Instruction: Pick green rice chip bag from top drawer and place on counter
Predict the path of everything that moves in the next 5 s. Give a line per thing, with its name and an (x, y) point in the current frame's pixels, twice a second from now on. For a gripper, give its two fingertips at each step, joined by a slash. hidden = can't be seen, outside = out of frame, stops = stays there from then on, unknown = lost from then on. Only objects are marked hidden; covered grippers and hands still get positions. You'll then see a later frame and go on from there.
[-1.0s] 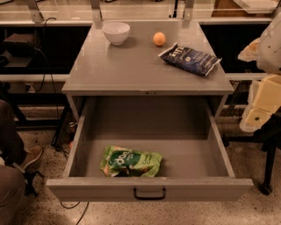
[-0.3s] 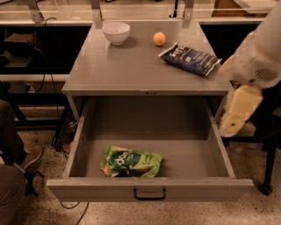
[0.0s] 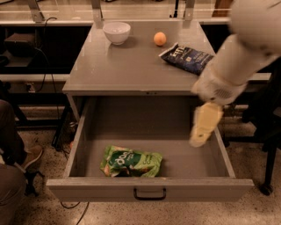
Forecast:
green rice chip bag: (131, 163) (131, 163) (131, 163) (131, 163) (131, 163) (131, 163) (131, 163) (131, 163) (132, 163) (142, 155) (153, 138)
robot gripper: (195, 145)/(194, 129) (169, 154)/(168, 139) (163, 156)/(163, 141) (144, 161)/(144, 146) (128, 162)/(128, 148) (123, 164)/(124, 149) (122, 167)/(122, 152) (125, 171)/(125, 156) (128, 171)/(127, 159) (138, 160)/(138, 155) (151, 142)/(151, 136)

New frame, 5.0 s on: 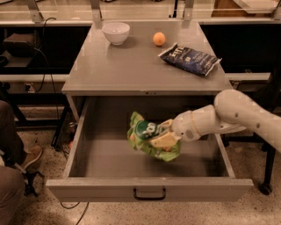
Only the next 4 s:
green rice chip bag: (153, 138) (158, 131) (162, 118) (161, 99) (150, 74) (138, 58) (127, 61) (116, 64) (111, 65)
robot gripper: (151, 142)/(151, 136) (156, 136)/(157, 130) (160, 124)/(161, 118) (159, 106)/(159, 99) (147, 81)/(148, 75) (135, 65)/(136, 59) (124, 66)/(124, 60) (113, 67)/(112, 61) (109, 73)/(108, 57)

